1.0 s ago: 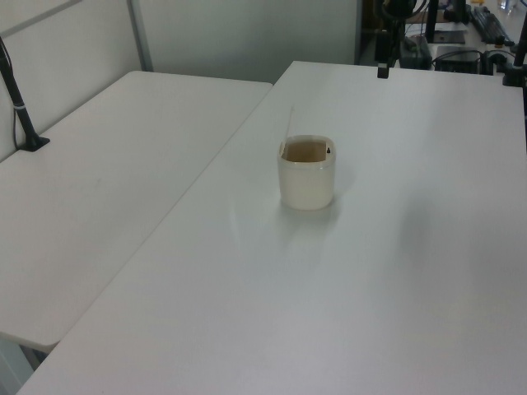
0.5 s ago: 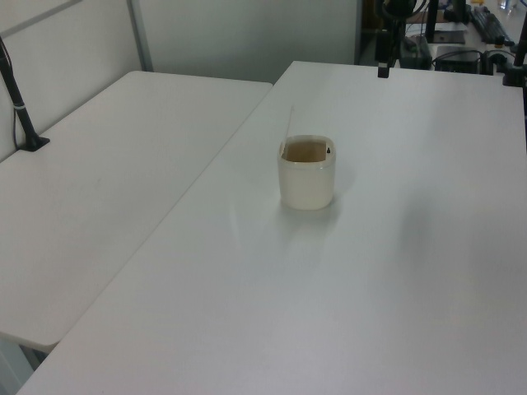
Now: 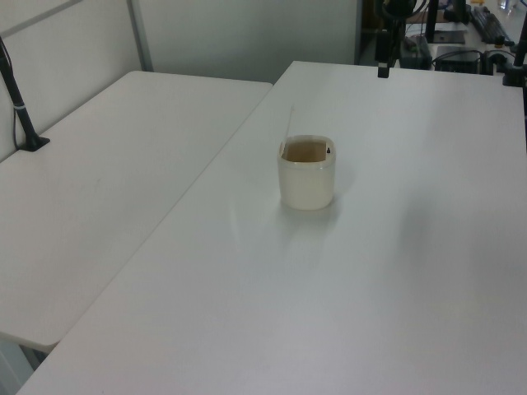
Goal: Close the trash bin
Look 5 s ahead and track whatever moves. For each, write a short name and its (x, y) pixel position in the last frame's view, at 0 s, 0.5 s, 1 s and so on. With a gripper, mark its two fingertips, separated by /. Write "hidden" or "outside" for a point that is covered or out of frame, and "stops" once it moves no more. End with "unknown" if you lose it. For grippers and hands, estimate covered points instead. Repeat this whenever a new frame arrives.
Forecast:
white trash bin lid: (287, 131) (287, 131) (287, 131) (287, 131) (287, 131) (287, 131) (287, 131) (296, 136) (305, 145) (307, 149) (307, 149)
gripper: (394, 59)/(383, 77) (392, 66)/(385, 78) (388, 74)/(388, 74) (374, 72)/(373, 73) (321, 76)/(321, 76) (281, 93)/(281, 93) (279, 108)/(279, 108) (303, 122)/(303, 122) (315, 141)/(315, 141) (316, 150)/(316, 150) (322, 146)/(322, 146)

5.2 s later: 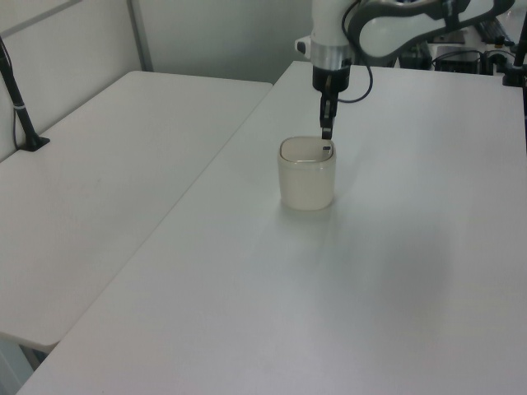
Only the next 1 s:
gripper: (327, 138)/(327, 138) (358, 87)/(358, 87) (389, 74)/(388, 75)

